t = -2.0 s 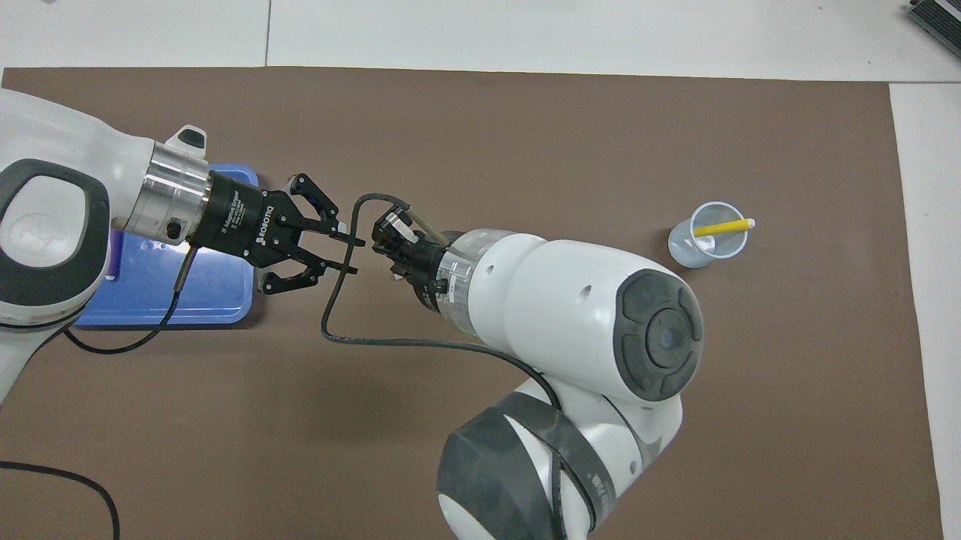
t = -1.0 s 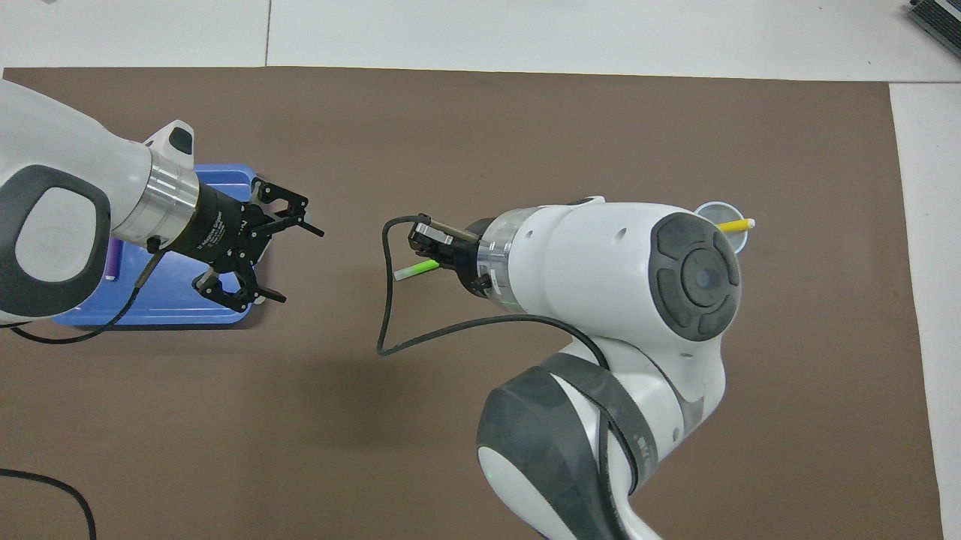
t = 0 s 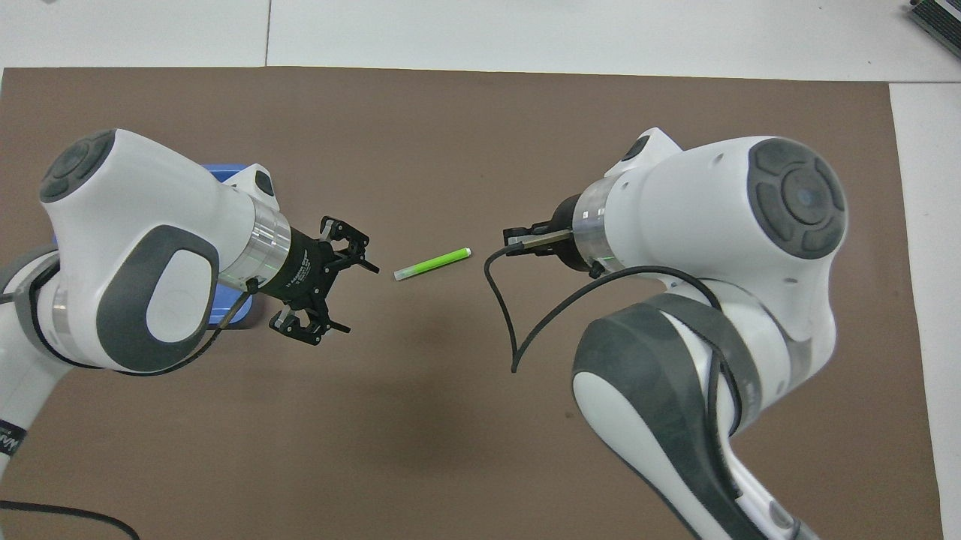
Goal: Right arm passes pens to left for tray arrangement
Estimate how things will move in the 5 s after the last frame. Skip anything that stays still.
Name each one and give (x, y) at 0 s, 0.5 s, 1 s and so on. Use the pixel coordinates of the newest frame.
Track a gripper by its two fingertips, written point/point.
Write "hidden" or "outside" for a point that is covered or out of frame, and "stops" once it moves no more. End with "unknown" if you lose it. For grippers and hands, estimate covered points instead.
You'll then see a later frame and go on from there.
robot's left gripper: (370, 269)/(344, 323) (414, 259)/(409, 313) (395, 247)/(401, 291) (395, 237)/(401, 295) (387, 207)/(395, 271) (325, 162)/(342, 229) (330, 174)/(356, 236) (333, 189)/(350, 250) (368, 200)/(381, 256) (398, 213)/(413, 265) (413, 217)/(427, 269)
robot's right gripper: (535, 240)/(512, 243) (633, 219)/(614, 230) (729, 196)/(713, 218) (799, 208)/(786, 230) (821, 201)/(803, 219) (824, 206)/(804, 222) (814, 205)/(793, 218) (810, 203)/(789, 214) (803, 204)/(784, 215) (793, 208)/(774, 216) (787, 211)/(768, 217)

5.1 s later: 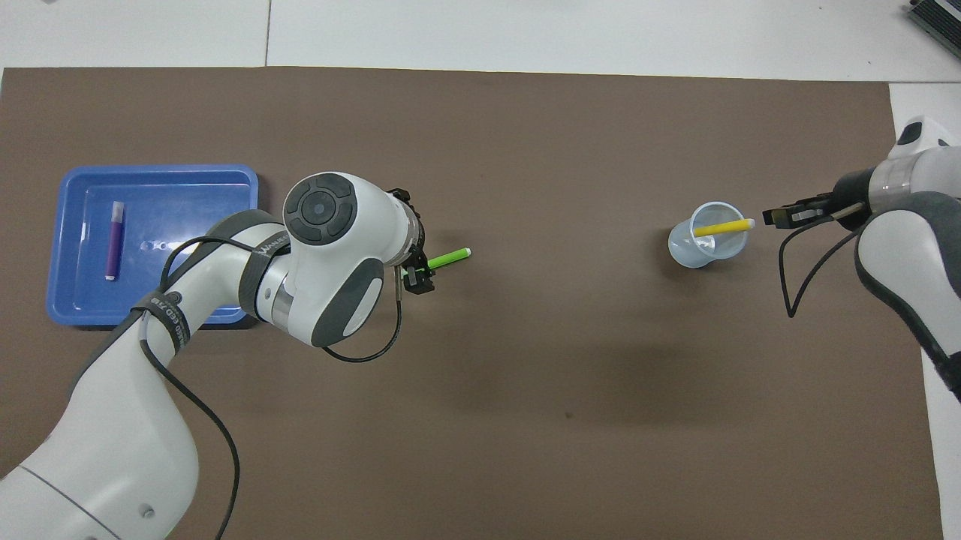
green pen: (432, 264) (432, 264) (432, 264) (432, 264) (432, 264) (432, 263) (429, 260) (421, 253) (418, 244) stops
robot's left gripper: (414, 218)/(428, 270) (411, 219)/(426, 270) (415, 224)/(429, 275) (415, 231)/(425, 274) (419, 238)/(427, 276) (421, 248)/(426, 272) (423, 255)/(425, 264) (410, 245)/(411, 254) (408, 235)/(409, 245) (423, 240)/(424, 249) (412, 233)/(413, 242)
robot's right gripper: (785, 212)/(766, 217) (778, 211)/(760, 216) (771, 211)/(753, 216) (768, 215)/(751, 220) (756, 216)/(740, 220) (748, 218)/(732, 222) (747, 218)/(731, 222) (754, 218)/(737, 225) (751, 225)/(734, 233) (748, 229)/(735, 235) (748, 232)/(739, 236)

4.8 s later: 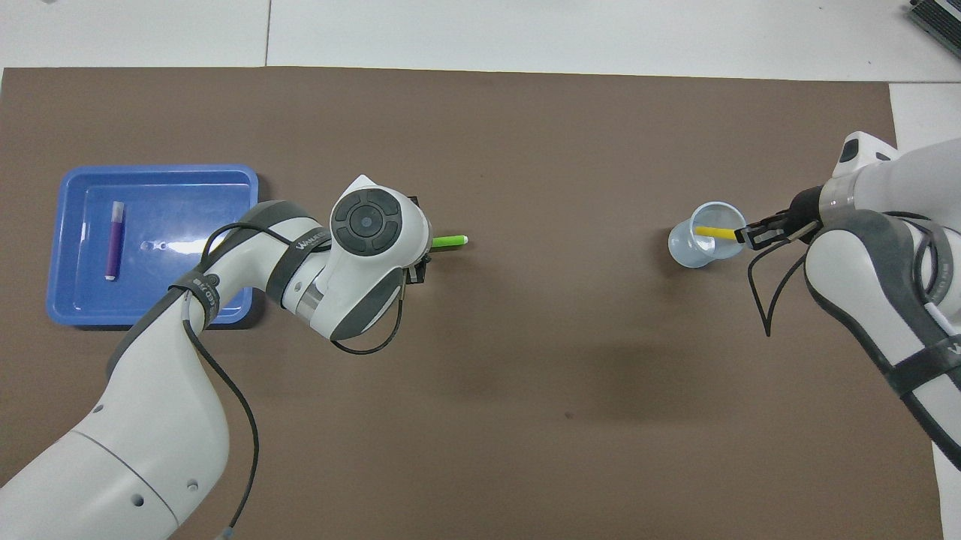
green pen: (428, 243) (419, 237) (425, 233) (410, 241) (372, 242) (334, 238) (306, 242) (284, 242) (244, 235) (206, 232) (194, 230)
yellow pen: (719, 234) (721, 232) (725, 230) (731, 231) (742, 244) (755, 267) (758, 290) (729, 301) (681, 303) (620, 299) (551, 292)
robot's left gripper: (418, 237)/(419, 246) (411, 230)/(411, 239) (419, 227)/(419, 237) (409, 229)/(408, 238) (353, 224)/(348, 233) (322, 222)/(314, 229) (300, 226)/(291, 231) (288, 230)/(277, 231) (254, 224)/(243, 224) (210, 223)/(199, 224) (199, 219)/(189, 219)
robot's right gripper: (748, 231)/(739, 235) (749, 232)/(740, 236) (754, 230)/(745, 234) (760, 226)/(751, 231) (771, 241)/(762, 246) (791, 263)/(781, 269) (806, 287)/(796, 293) (771, 300)/(759, 305) (723, 307)/(710, 310) (650, 304)/(637, 303) (580, 302)/(568, 297)

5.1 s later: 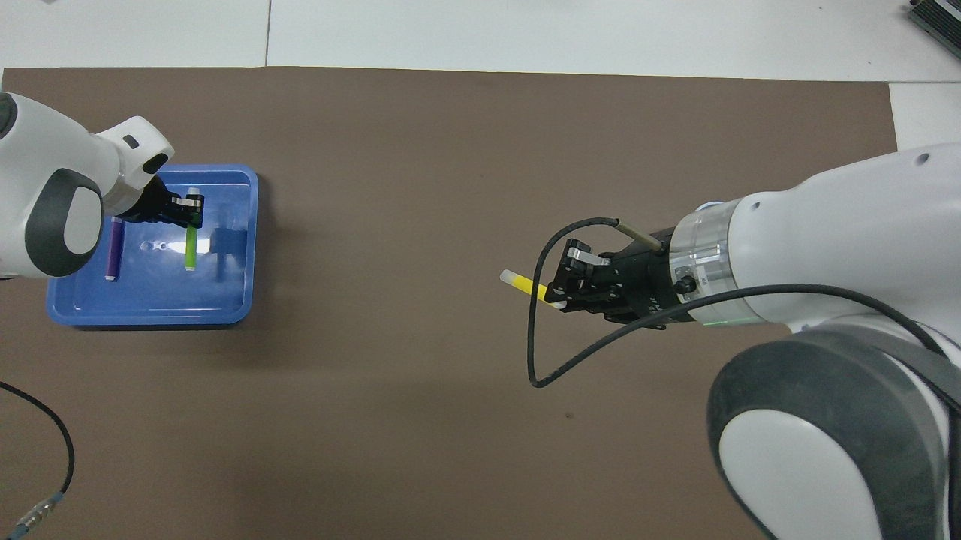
green pen: (192, 229) (180, 231) (171, 239) stops
yellow pen: (533, 289) (495, 285) (449, 279) (418, 268) (405, 263) (385, 256) (373, 252) (363, 255) (358, 259) (352, 266) (348, 270)
robot's left gripper: (196, 220)/(186, 220) (184, 220)/(174, 220) (174, 231)/(165, 230) (174, 238)/(165, 237) (182, 234)/(157, 232) (195, 228)/(145, 225) (194, 192)/(137, 183) (207, 210)/(158, 219) (254, 223)/(214, 260) (286, 219)/(262, 271) (315, 202)/(299, 260)
robot's right gripper: (560, 301)/(548, 294) (515, 299)/(505, 288) (461, 291)/(453, 278) (441, 281)/(434, 267) (423, 279)/(417, 264) (402, 272)/(396, 257) (388, 267)/(383, 252) (381, 270)/(375, 255) (377, 273)/(372, 258) (373, 277)/(367, 262) (367, 283)/(361, 268)

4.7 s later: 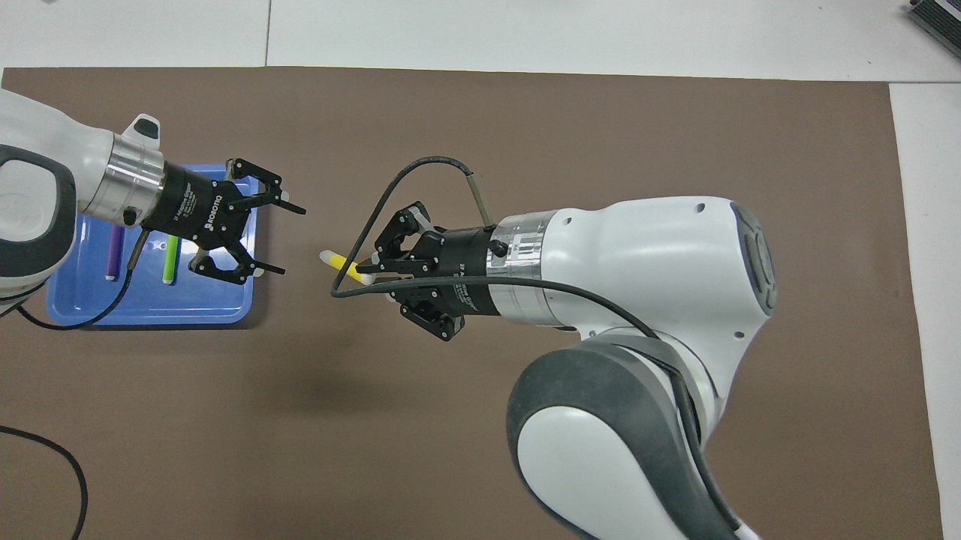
yellow pen: (348, 270) (348, 270) (348, 270) (348, 270) (345, 270) (344, 272) (333, 271) (306, 276) (274, 286) (244, 262) (225, 246)
robot's left gripper: (298, 211)/(279, 266) (327, 210)/(310, 268) (349, 234)/(329, 288) (358, 247)/(339, 297) (353, 264)/(347, 281) (351, 266)/(346, 280) (348, 266)/(343, 280) (315, 268)/(307, 281) (280, 279)/(268, 287) (256, 263)/(244, 266) (235, 246)/(223, 245)
robot's right gripper: (367, 283)/(361, 268) (367, 283)/(361, 268) (367, 283)/(361, 268) (367, 283)/(361, 268) (367, 282)/(361, 268) (368, 280)/(362, 265) (371, 279)/(363, 261) (377, 286)/(364, 254) (412, 306)/(390, 277) (521, 308)/(492, 290) (601, 304)/(564, 290)

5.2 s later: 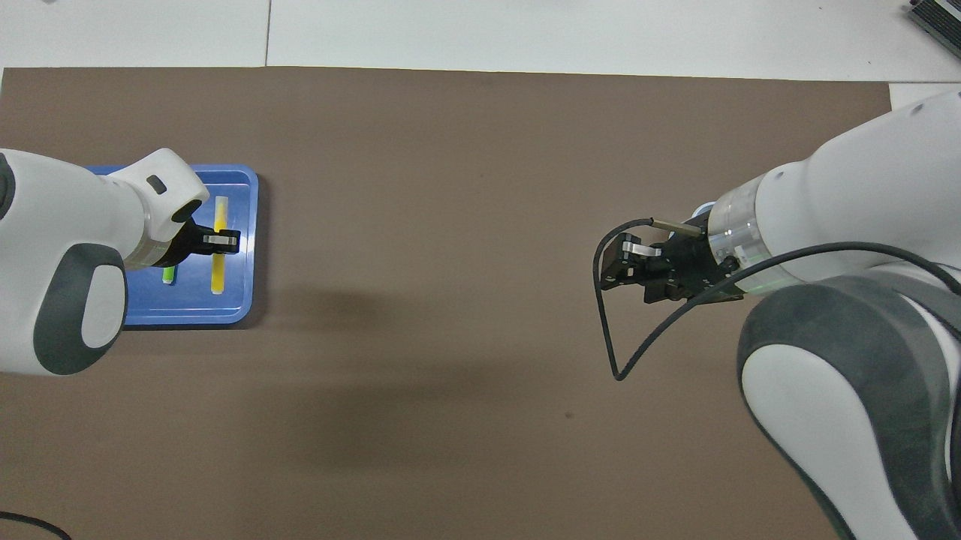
yellow pen: (219, 245) (223, 235) (198, 226) (206, 242) (208, 248) stops
robot's left gripper: (229, 244)/(217, 244) (231, 234)/(220, 233) (204, 225)/(194, 225) (216, 247)/(207, 248) (216, 247)/(206, 247) (217, 246)/(199, 248) (220, 245)/(196, 247) (209, 215)/(154, 219) (188, 202)/(121, 204) (171, 195)/(96, 195) (170, 196)/(95, 196)
robot's right gripper: (641, 294)/(601, 282) (692, 289)/(620, 272) (780, 257)/(706, 255) (858, 246)/(782, 247) (873, 244)/(795, 246) (888, 245)/(811, 245) stops

